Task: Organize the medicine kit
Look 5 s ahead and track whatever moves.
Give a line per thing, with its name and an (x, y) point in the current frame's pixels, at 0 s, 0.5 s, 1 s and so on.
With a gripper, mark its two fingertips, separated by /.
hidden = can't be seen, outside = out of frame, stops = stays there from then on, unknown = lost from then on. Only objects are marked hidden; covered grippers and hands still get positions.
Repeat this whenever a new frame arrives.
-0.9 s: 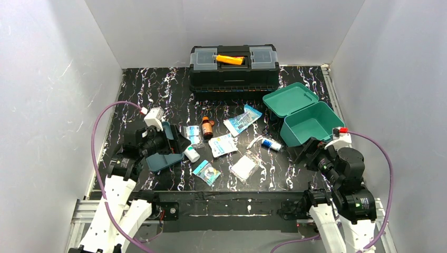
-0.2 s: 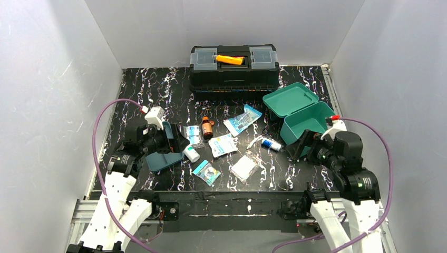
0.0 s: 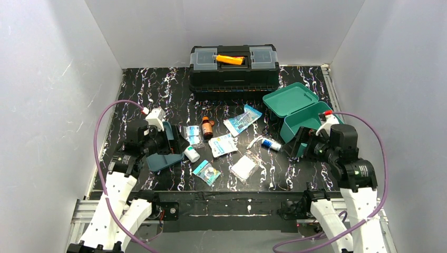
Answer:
robot's right gripper: (284, 145)/(302, 149) (271, 141)/(290, 143) (252, 139)/(268, 140) (236, 139)/(251, 139) (223, 132)/(236, 132) (208, 130)/(222, 129) (203, 128)/(218, 127) (204, 131)/(216, 130) (205, 132)/(214, 130) (204, 132)/(212, 130) (214, 124)/(223, 121)

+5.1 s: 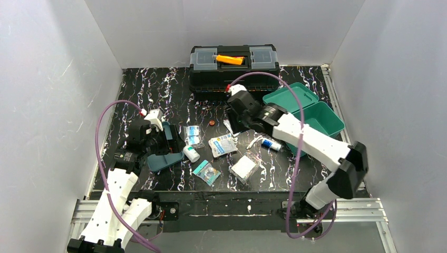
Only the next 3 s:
robot's right gripper: (232, 126)/(242, 122) (279, 121)/(290, 122) (302, 121)/(312, 126) (307, 122)/(314, 130) (308, 124)/(313, 132) (304, 127)/(308, 135) (304, 125)/(309, 134)

